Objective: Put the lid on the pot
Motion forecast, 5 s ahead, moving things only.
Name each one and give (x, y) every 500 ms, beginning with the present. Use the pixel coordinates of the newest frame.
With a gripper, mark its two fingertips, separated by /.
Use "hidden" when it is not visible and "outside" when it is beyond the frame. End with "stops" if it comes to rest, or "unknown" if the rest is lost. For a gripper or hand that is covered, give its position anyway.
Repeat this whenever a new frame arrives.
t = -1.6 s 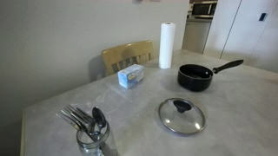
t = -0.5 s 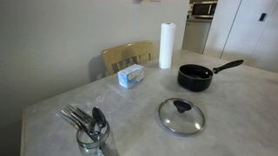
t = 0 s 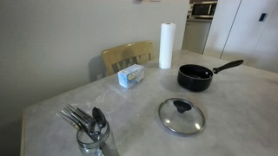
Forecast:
gripper: outside outside outside (271, 68)/outside (255, 76)/outside (218, 87)/(227, 106) (215, 90)/(224, 110) (201, 93)/(207, 112) (185, 91)/(183, 107) (183, 93)/(181, 109) (182, 94)/(183, 110)

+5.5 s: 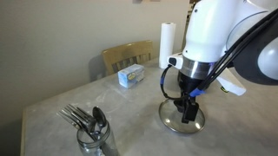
glass lid with black knob: (182, 115) (182, 115) (182, 115) (182, 116) (180, 117) (175, 119) (170, 107) (178, 82) (183, 58) (188, 58) (191, 66)
gripper: (182, 103)/(185, 122) (178, 100)/(180, 118) (182, 99)/(180, 117) (184, 103)/(178, 119) (181, 107)/(178, 115) (175, 109)/(173, 117) (169, 97)/(169, 105) (176, 72)/(179, 78) (182, 50)/(185, 53) (188, 52)/(190, 55) (191, 61)/(193, 64)

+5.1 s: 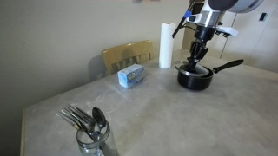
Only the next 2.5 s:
gripper: (191, 63)/(193, 66) (192, 63)/(195, 66) (195, 62)/(198, 65) (194, 61)/(199, 66) (190, 49)/(197, 56) (189, 46)/(196, 53)

